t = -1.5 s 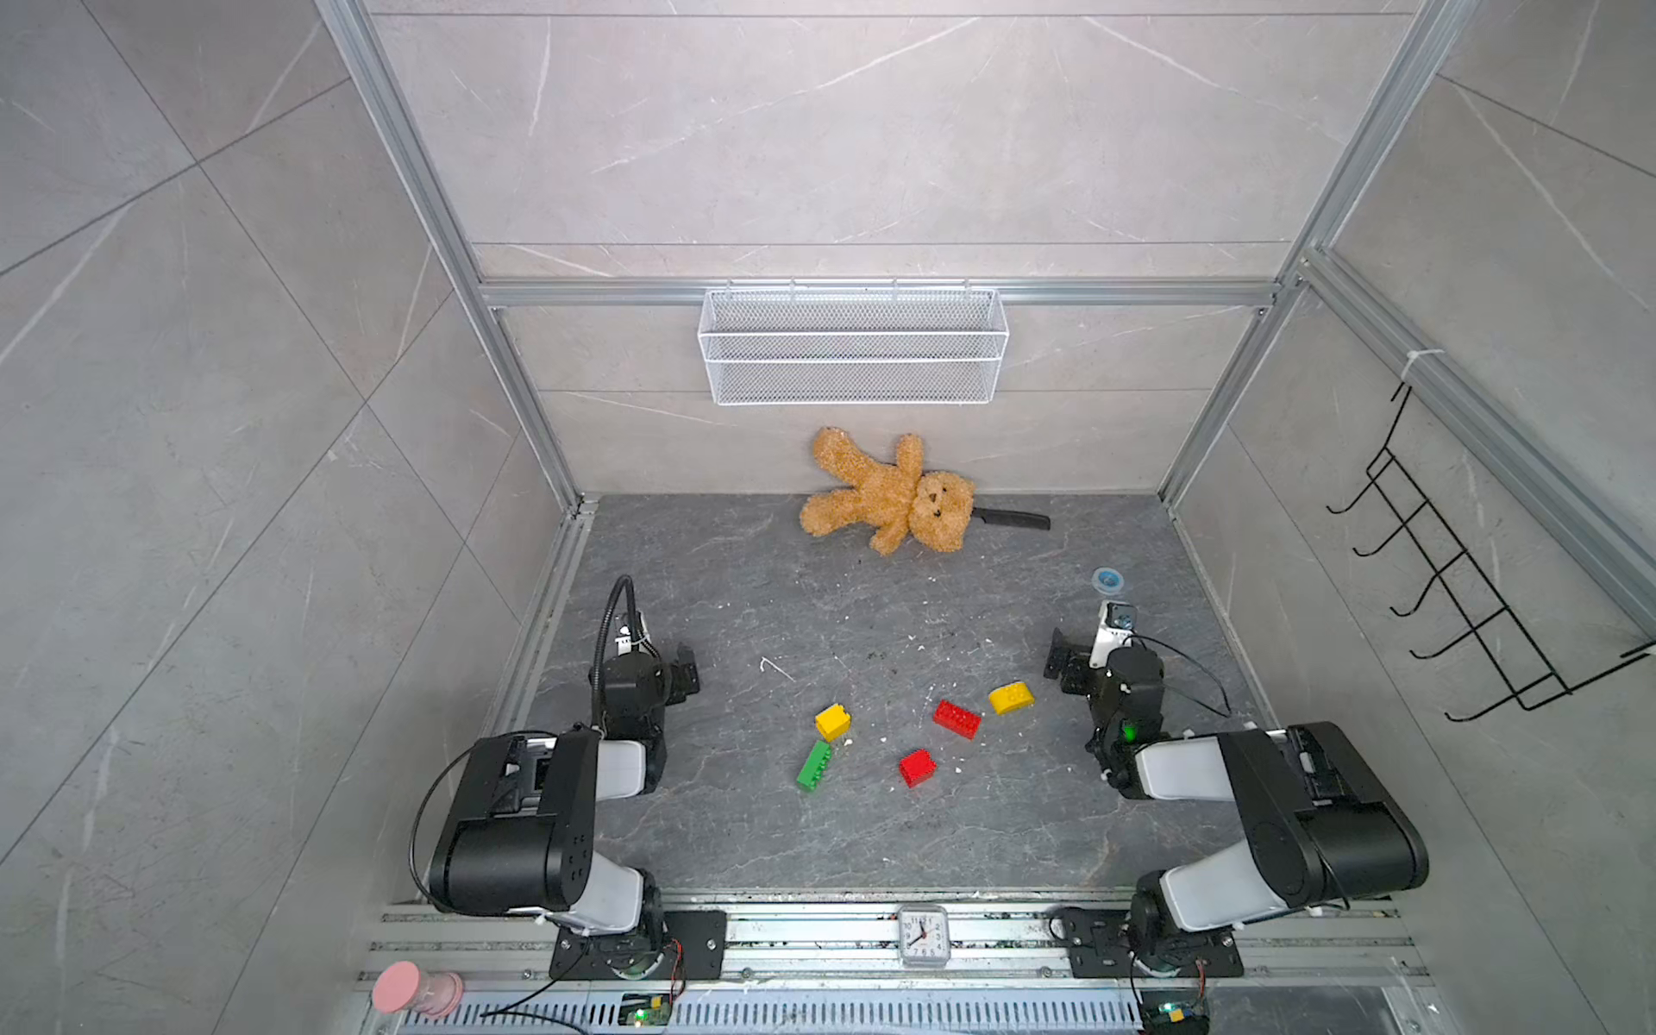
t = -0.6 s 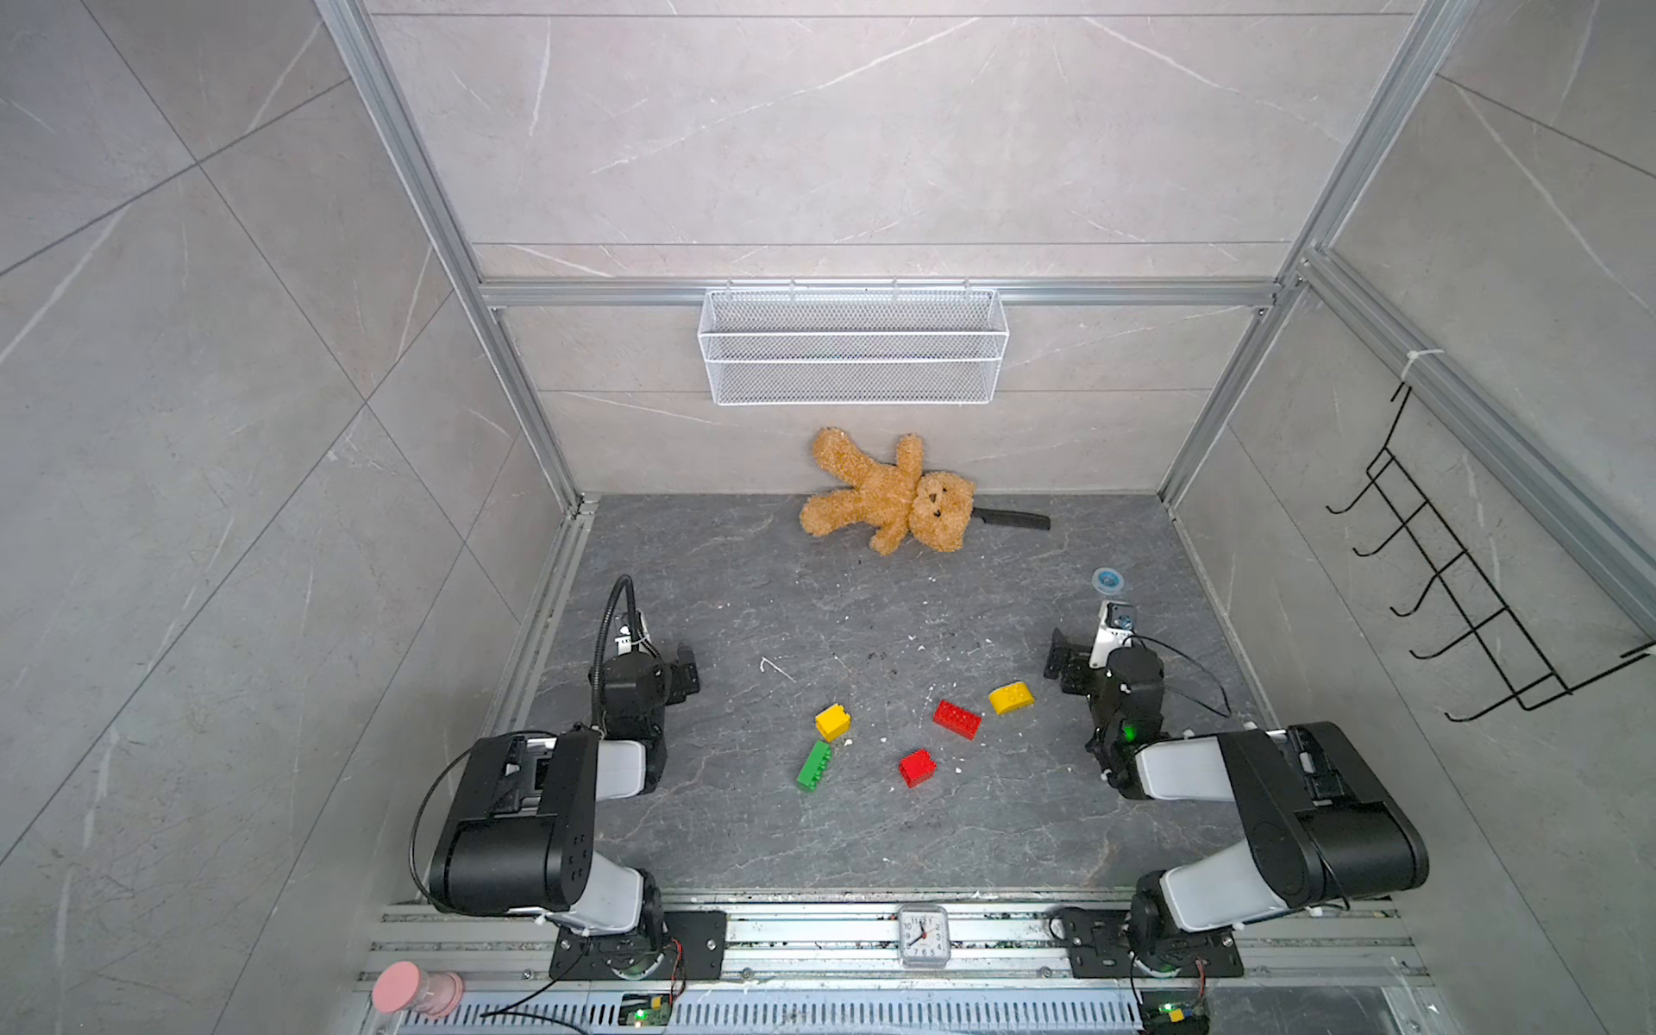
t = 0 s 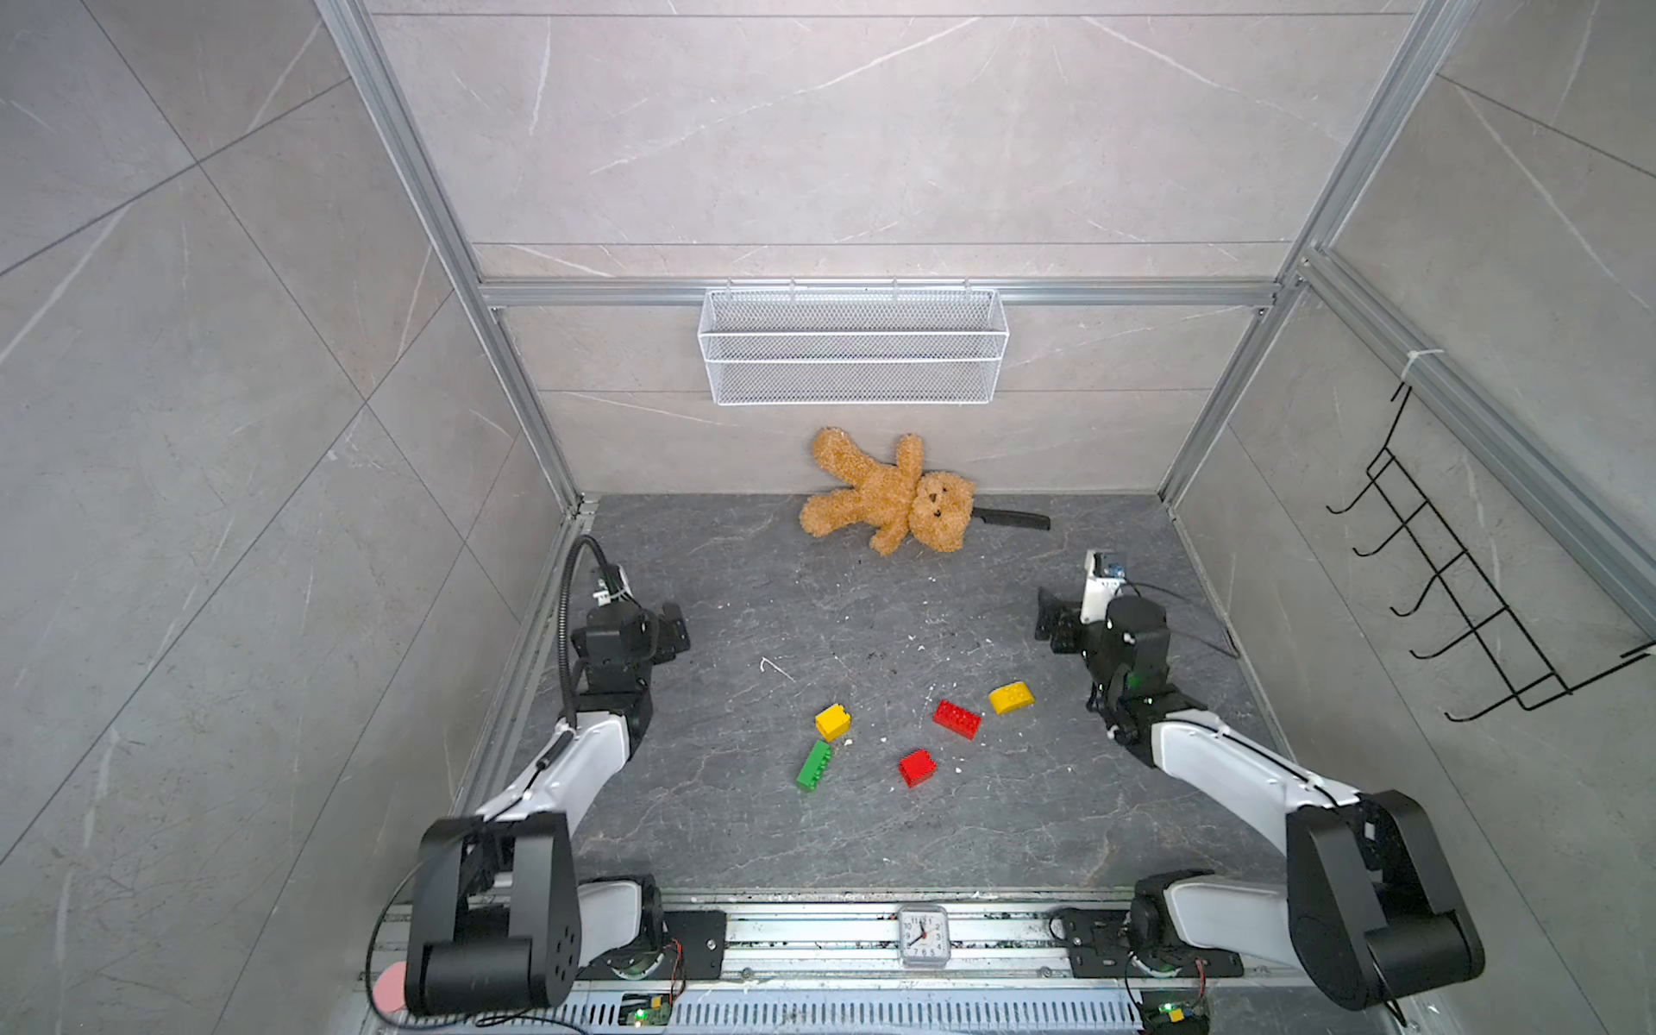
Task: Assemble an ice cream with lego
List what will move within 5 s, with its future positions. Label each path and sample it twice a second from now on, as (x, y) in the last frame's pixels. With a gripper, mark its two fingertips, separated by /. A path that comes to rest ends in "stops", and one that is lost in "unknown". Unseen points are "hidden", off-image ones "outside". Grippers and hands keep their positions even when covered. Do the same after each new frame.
small red lego brick: (916, 766) (916, 766) (916, 766) (906, 768) (898, 761) (898, 766) (903, 755) (901, 742) (893, 741) (893, 748) hidden
robot's left gripper: (605, 625)/(668, 607) (703, 702)/(760, 686) (712, 717)/(770, 703) (704, 718)/(764, 705) (699, 717)/(759, 704) (698, 718)/(759, 706) (697, 717)/(758, 706) (698, 722)/(758, 711) (702, 718)/(760, 705) (705, 722)/(763, 709) (744, 675)/(804, 679)
robot's right gripper: (1038, 591)/(1097, 591) (911, 684)/(949, 667) (911, 775)/(953, 768) (877, 772)/(922, 774) (876, 751)/(920, 745) (875, 761)/(910, 752) (891, 760)/(912, 754) (883, 733)/(901, 722) (875, 748)/(892, 734) (880, 764)/(909, 740) (881, 699)/(927, 675)

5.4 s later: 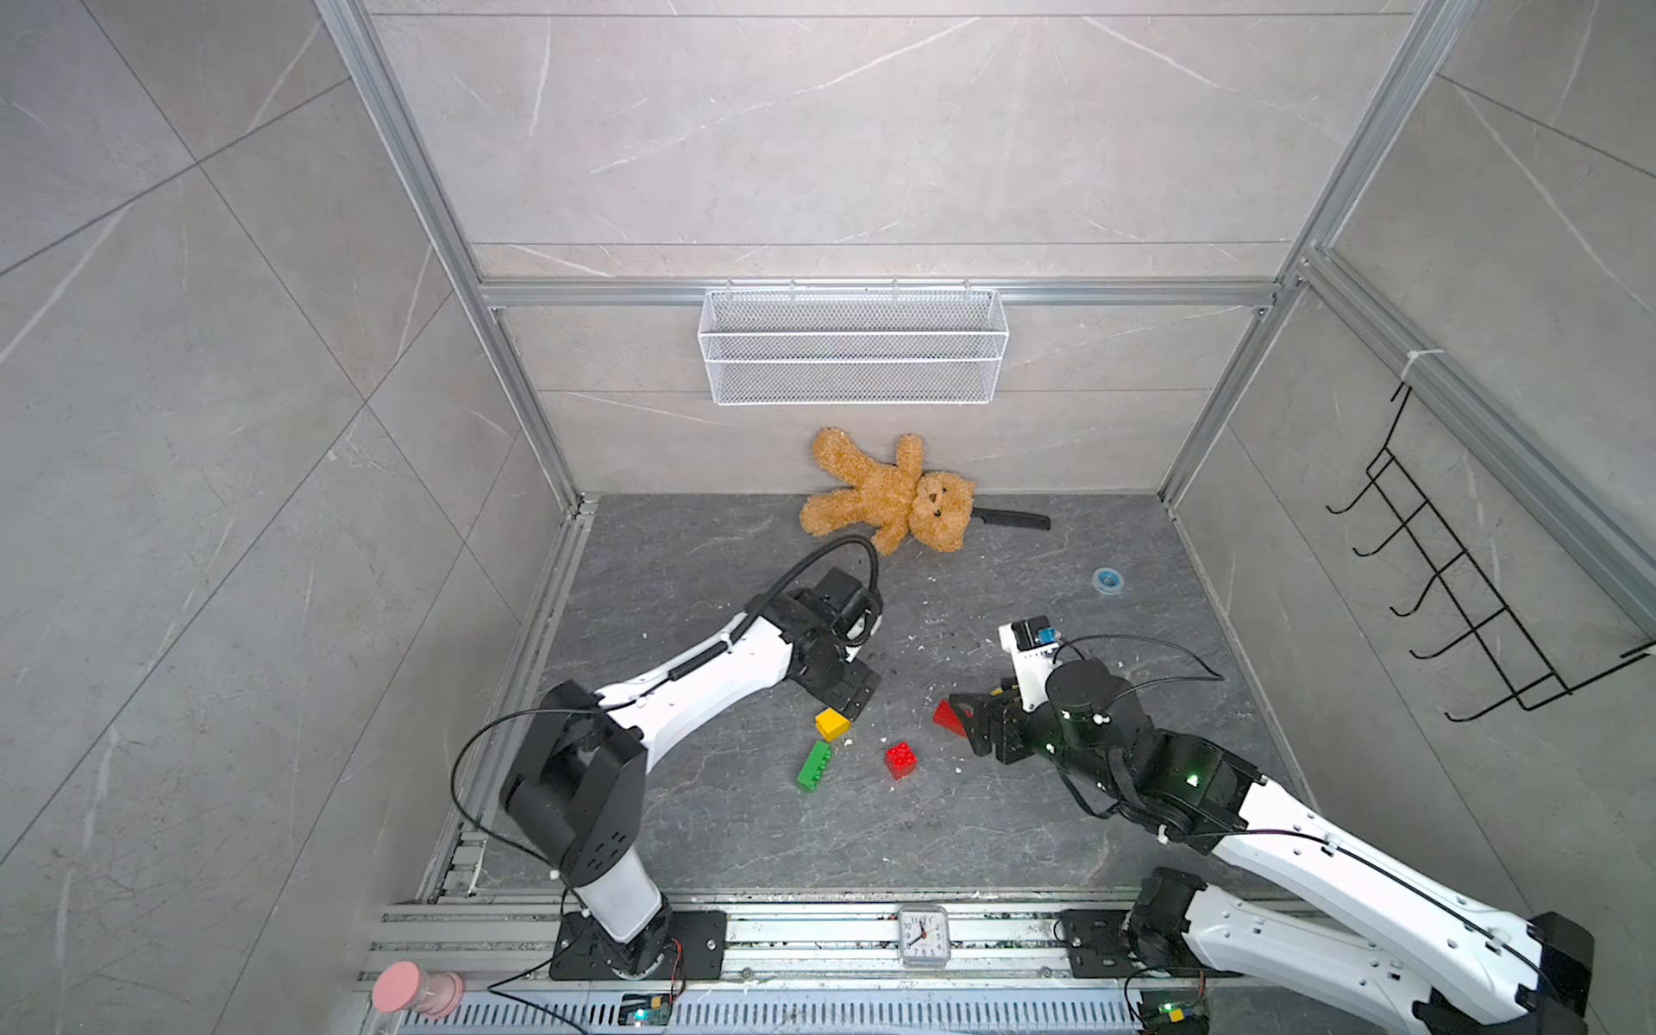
small yellow lego brick: (831, 722) (829, 725) (828, 727) (832, 723) (876, 677) (892, 670) (891, 680) (885, 689) (881, 696) hidden hidden
robot's left gripper: (816, 673)/(862, 702) (813, 703)/(849, 739) (822, 713)/(847, 739) (826, 720)/(839, 735) (870, 666)/(887, 678) (884, 674)/(899, 684) (880, 681)/(900, 694) (859, 681)/(899, 705) (766, 640)/(825, 655) (739, 715)/(797, 720) (739, 715)/(797, 719)
robot's right gripper: (951, 699)/(999, 684) (966, 724)/(1013, 710) (973, 722)/(1019, 709) (977, 724)/(1023, 713) (962, 708)/(1007, 695) (958, 706)/(1004, 693) (950, 708)/(997, 695) (926, 691)/(973, 675) (869, 673)/(905, 654) (867, 695)/(897, 671) (871, 708)/(895, 686)

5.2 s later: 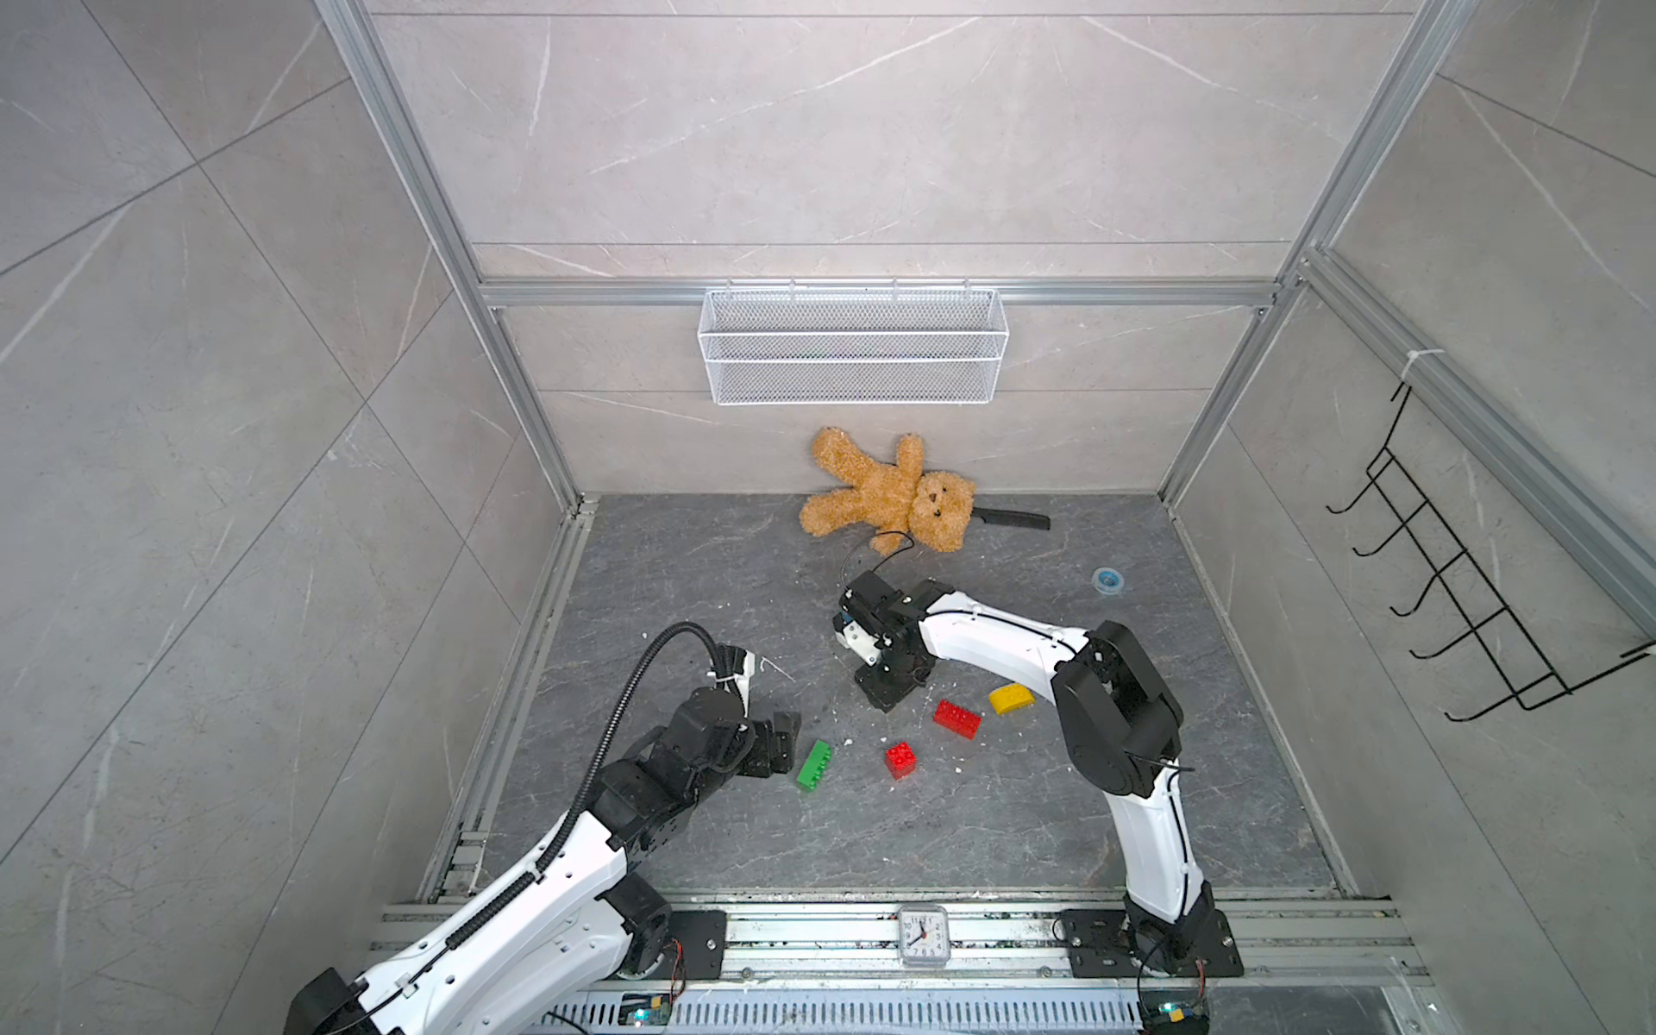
robot's left gripper: (739, 714)/(797, 719) (741, 718)/(798, 722) (775, 720)/(813, 725) (785, 728)/(821, 733) (785, 728)/(821, 733) (785, 727)/(821, 732) (783, 729)/(818, 734) (780, 728)/(815, 733) (776, 731)/(811, 735) (772, 732)/(808, 737) (762, 732)/(803, 737)
robot's right gripper: (874, 703)/(895, 685) (876, 692)/(892, 679) (900, 688)/(921, 678) (904, 747)/(925, 736) (894, 748)/(914, 737) (891, 753)/(911, 742) (891, 755)/(911, 744) (891, 758)/(911, 748) (891, 762)/(912, 752) (885, 764)/(913, 751) (877, 759)/(925, 736)

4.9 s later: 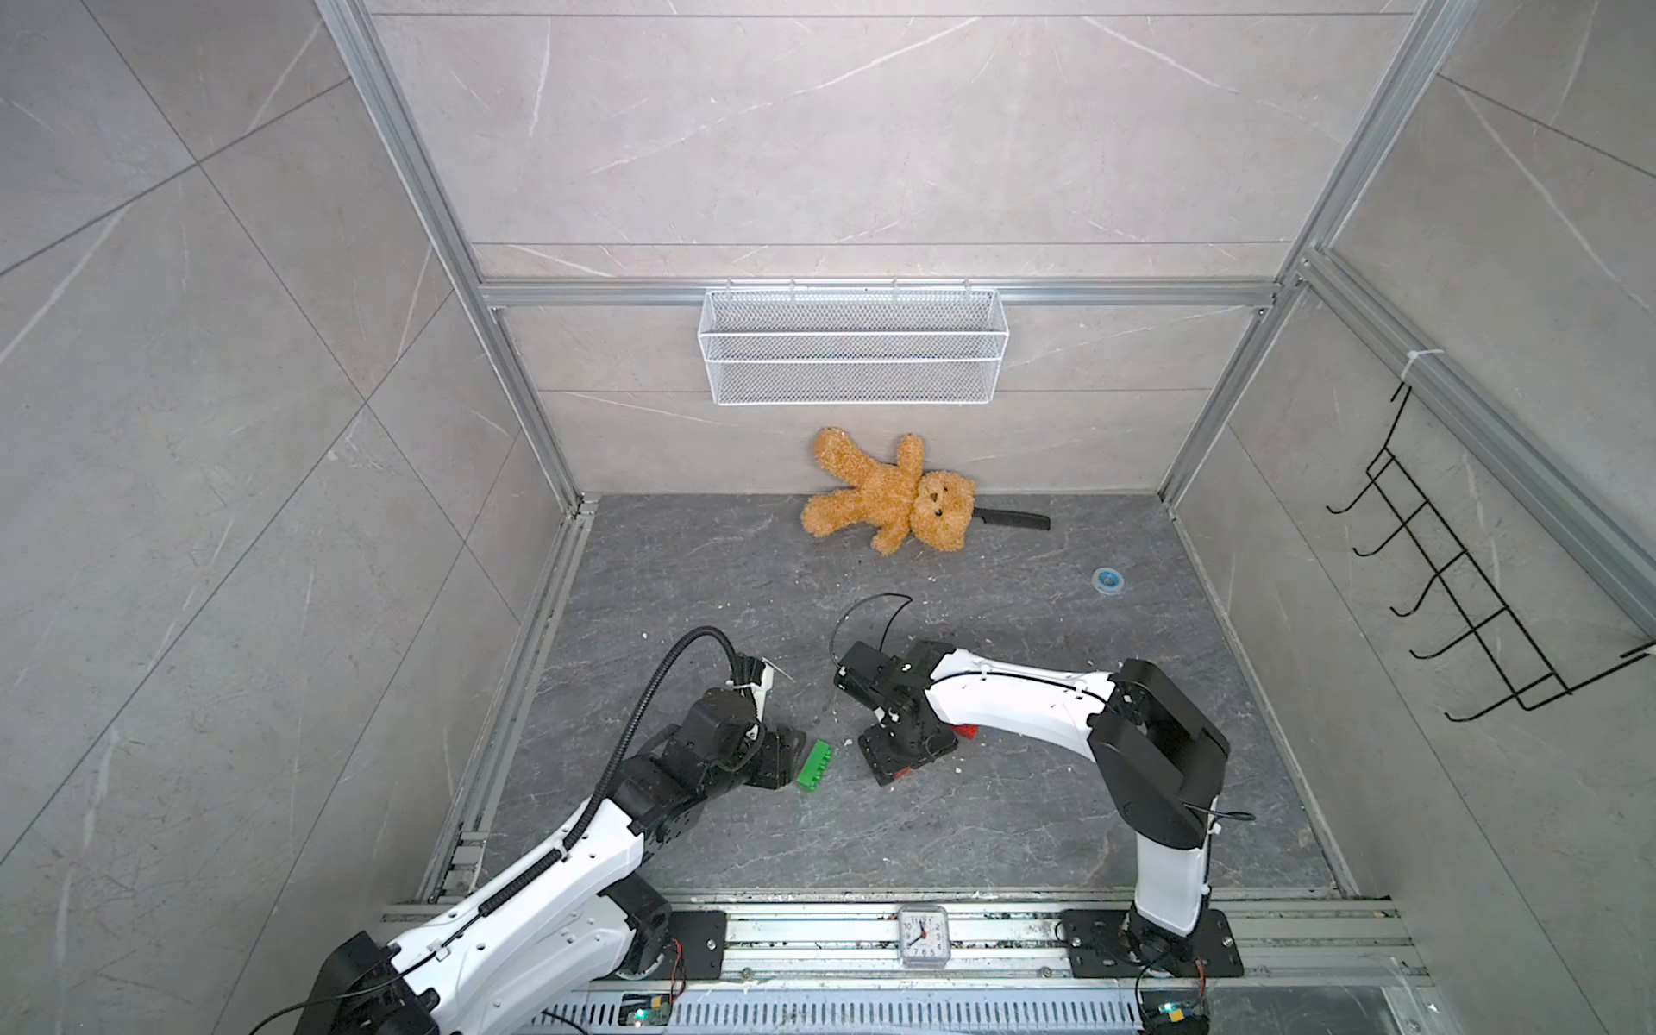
long red lego brick: (957, 717) (957, 717) (957, 717) (958, 718) (960, 721) (958, 724) (957, 711) (922, 730) (911, 752) stops
robot's left gripper: (765, 733)/(802, 738) (769, 727)/(813, 734) (780, 742)/(822, 749) (779, 740)/(823, 747) (777, 734)/(821, 742) (778, 735)/(822, 743) (788, 730)/(828, 737) (803, 736)/(834, 742) stops
robot's right gripper: (882, 773)/(926, 751) (905, 694)/(953, 678) (932, 719)/(966, 695) (942, 726)/(970, 701) (944, 726)/(963, 711) (945, 731)/(964, 717) (946, 724)/(963, 714) (909, 728)/(928, 717) (900, 758)/(920, 746) stops

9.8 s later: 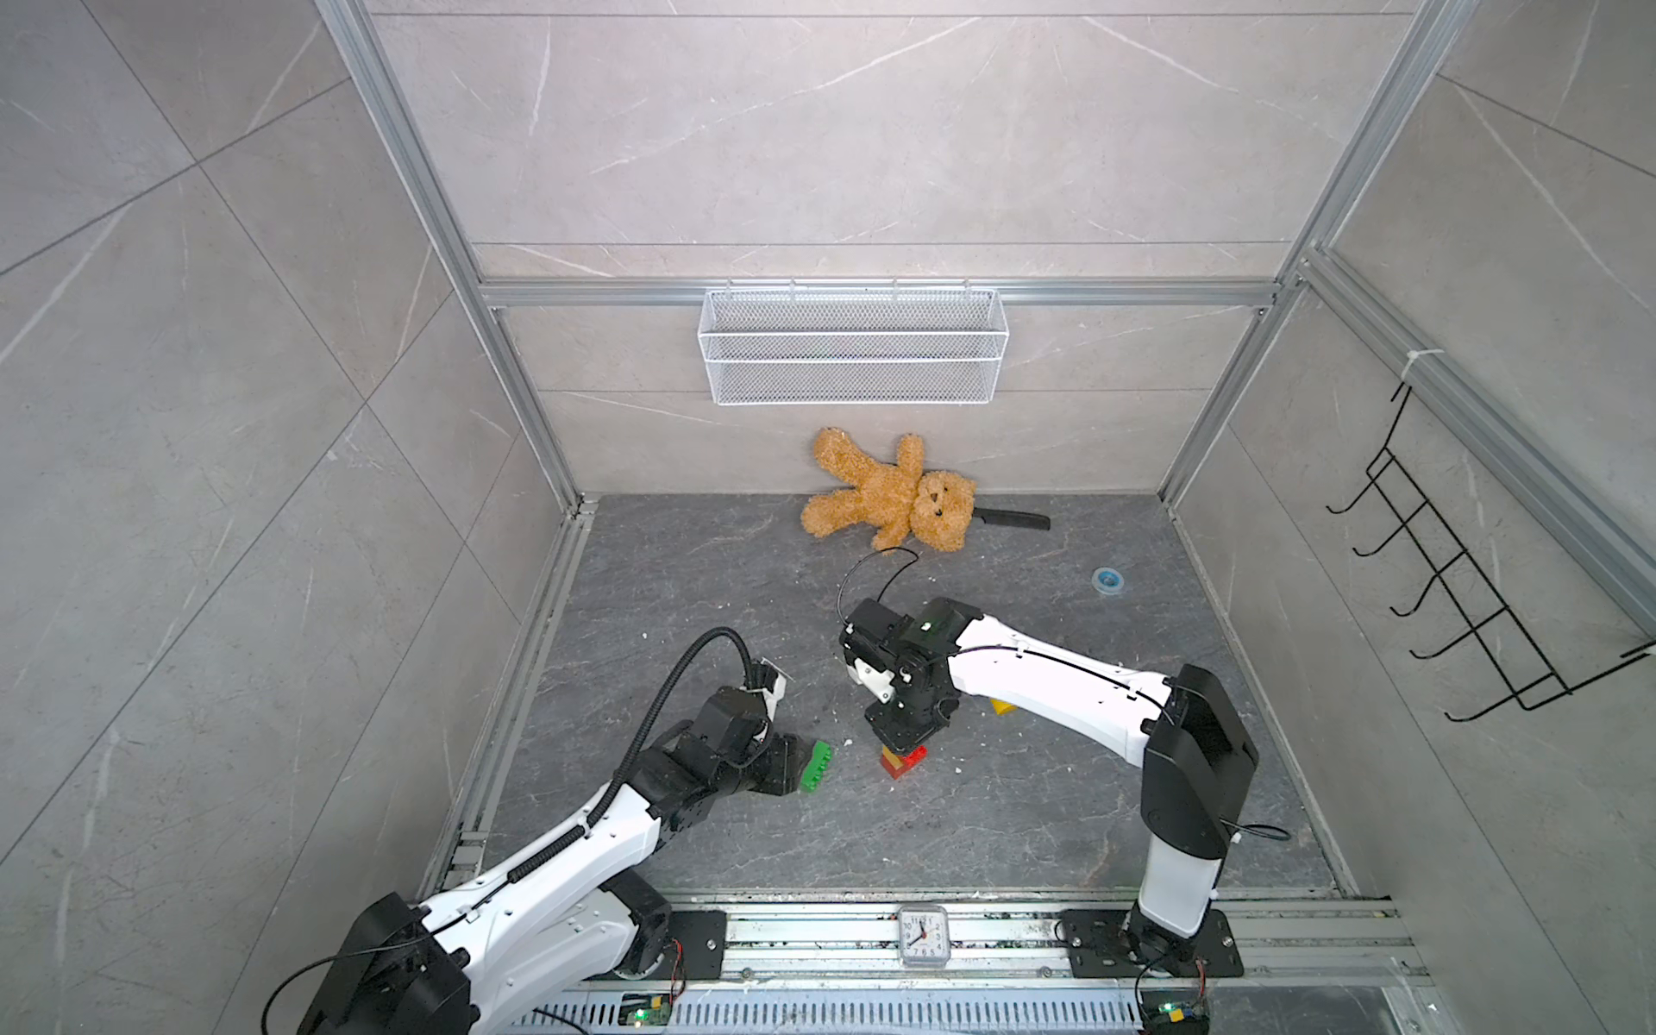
small red lego brick: (895, 763) (895, 763) (895, 763) (894, 766) (883, 756) (857, 724) (845, 705) stops
small yellow lego brick: (893, 750) (893, 750) (893, 750) (891, 753) (890, 756) hidden hidden (863, 724) stops
long red lego brick: (906, 745) (906, 745) (906, 745) (907, 747) (901, 745) (882, 738) (914, 737) (967, 736) hidden hidden hidden
robot's left gripper: (778, 749)/(810, 753) (779, 751)/(810, 756) (780, 751)/(811, 755) (782, 748)/(813, 753) (782, 751)/(813, 755) (780, 755)/(810, 759) (779, 738)/(816, 743) (799, 694)/(842, 698) (753, 683)/(793, 673) stops
robot's right gripper: (893, 751)/(910, 737) (893, 748)/(910, 734) (893, 751)/(909, 736) (894, 754)/(909, 739) (897, 762)/(911, 746) (908, 789)/(922, 774) (896, 739)/(898, 737) (933, 742)/(955, 732) (869, 748)/(900, 724) (855, 745)/(881, 722) (858, 730)/(873, 717)

